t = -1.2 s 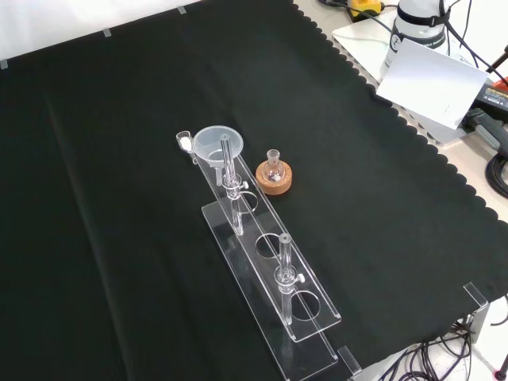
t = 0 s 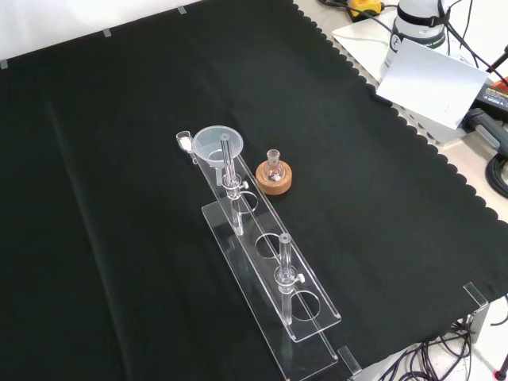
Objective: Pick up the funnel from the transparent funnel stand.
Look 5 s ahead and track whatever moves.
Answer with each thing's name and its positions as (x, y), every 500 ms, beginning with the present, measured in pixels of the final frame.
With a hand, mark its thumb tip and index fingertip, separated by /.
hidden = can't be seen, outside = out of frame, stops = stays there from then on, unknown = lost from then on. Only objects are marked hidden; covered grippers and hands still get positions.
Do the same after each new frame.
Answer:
white five-fingered robot hand: outside outside (218, 21)/(158, 16) (214, 64)/(151, 55) (231, 91)/(160, 87) (248, 119)/(169, 119) (258, 137)/(174, 141) (259, 142)/(176, 149) (259, 148)/(176, 156) (256, 151)/(175, 160) (254, 153)/(177, 161)

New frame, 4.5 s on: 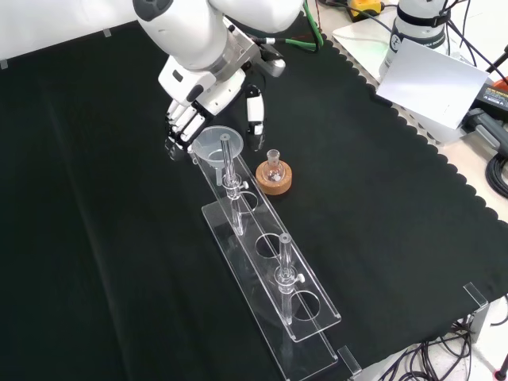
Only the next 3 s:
translucent plastic funnel: (218, 150) (218, 150) (218, 150) (218, 150) (221, 142) (219, 123) (218, 108)
white five-fingered robot hand: (256, 151)/(175, 160) (254, 153)/(177, 161) (253, 155)/(178, 162) (252, 157)/(179, 163) (251, 151)/(187, 153) (250, 135)/(186, 129) (249, 121)/(184, 113)

